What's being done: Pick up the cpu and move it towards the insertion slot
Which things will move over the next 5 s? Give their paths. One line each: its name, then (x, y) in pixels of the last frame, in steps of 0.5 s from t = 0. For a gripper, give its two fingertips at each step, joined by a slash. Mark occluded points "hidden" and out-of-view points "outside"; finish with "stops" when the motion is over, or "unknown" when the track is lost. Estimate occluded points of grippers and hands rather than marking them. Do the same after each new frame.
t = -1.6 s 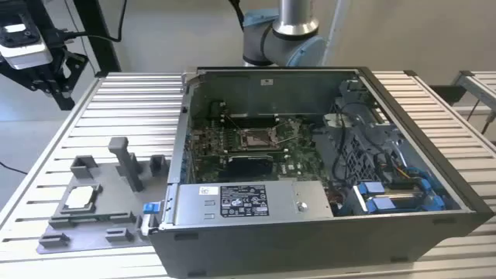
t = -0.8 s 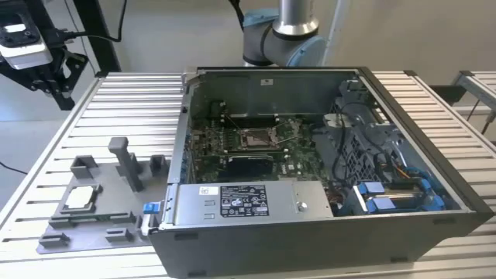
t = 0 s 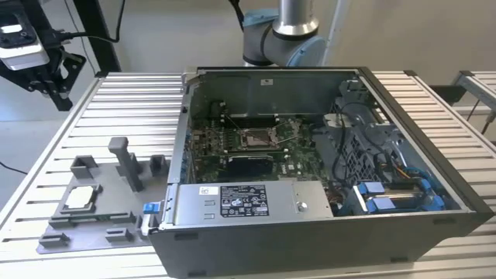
gripper: (65, 104)/(65, 104) (59, 108)/(59, 108) (55, 115)/(55, 115) (53, 120)/(53, 120) (53, 120)/(53, 120) (58, 119)/(45, 119) (78, 115)/(19, 115) (78, 115)/(19, 115) (78, 115)/(19, 115) (78, 115)/(19, 115) (79, 119)/(21, 119)

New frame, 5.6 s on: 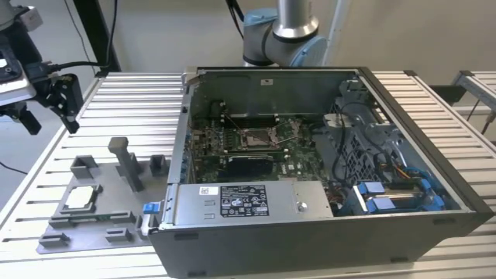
gripper: (80, 123)/(23, 124) (82, 127)/(26, 128) (84, 131)/(28, 131) (85, 134)/(31, 135) (84, 138)/(30, 139) (85, 141)/(31, 142) (86, 145)/(34, 146) (88, 149)/(36, 150) (89, 153)/(37, 154) (90, 156)/(39, 157) (91, 160)/(41, 161)

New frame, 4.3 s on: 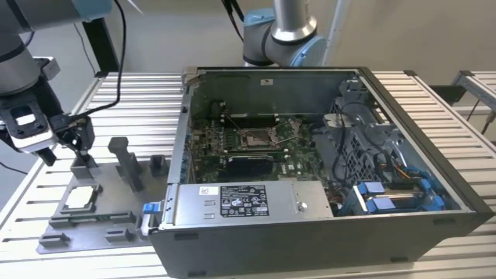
gripper: (89, 154)/(38, 155) (91, 158)/(40, 159) (92, 163)/(42, 164) (92, 169)/(42, 170) (92, 176)/(42, 178) (93, 180)/(43, 182) (94, 182)/(45, 184) (95, 184)/(47, 186) (96, 186)/(48, 189) stops

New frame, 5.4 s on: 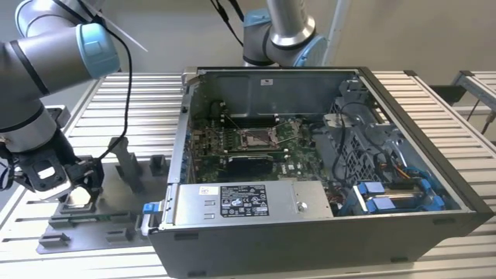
square silver CPU chip: (79, 197) (79, 197) (79, 197) (79, 197) (78, 196) (74, 192) (69, 185) (62, 177) (56, 169) (49, 161) (42, 153)
gripper: (97, 189)/(50, 193) (97, 189)/(50, 193) (97, 189)/(50, 193) (76, 195)/(76, 195) (76, 194)/(76, 194) (73, 189)/(73, 189) (68, 183)/(68, 183) (63, 176)/(63, 176) (58, 168)/(58, 168) (53, 160)/(53, 160) (47, 152)/(47, 152)

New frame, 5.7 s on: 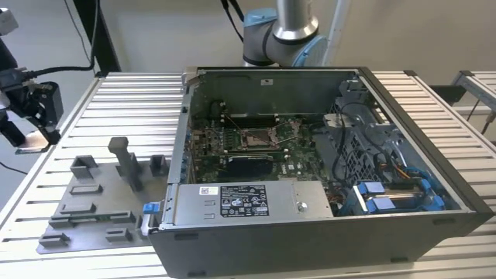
square silver CPU chip: (33, 142) (26, 133) (19, 124) (20, 121) (26, 120) (33, 120) (40, 119) (52, 119) (60, 118) (71, 118) (82, 118)
gripper: (38, 139)/(38, 139) (32, 132)/(32, 132) (27, 123)/(27, 123) (23, 118)/(23, 118) (24, 118)/(24, 118) (34, 118)/(34, 118) (47, 118)/(47, 118) (59, 118)/(59, 118) (70, 118)/(70, 118) (80, 118)/(80, 118) (88, 118)/(88, 118)

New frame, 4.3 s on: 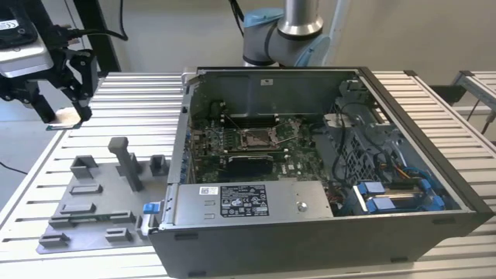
square silver CPU chip: (65, 118) (80, 118) (85, 117) (92, 117) (99, 117) (105, 117) (112, 116) (119, 116) (127, 116) (135, 116) (141, 115)
gripper: (76, 118)/(76, 118) (85, 118)/(85, 118) (91, 118)/(91, 118) (99, 118)/(99, 118) (106, 119)/(106, 119) (112, 119)/(112, 119) (119, 119)/(119, 119) (126, 119)/(126, 119) (133, 119)/(133, 119) (141, 119)/(141, 119) (149, 119)/(149, 119)

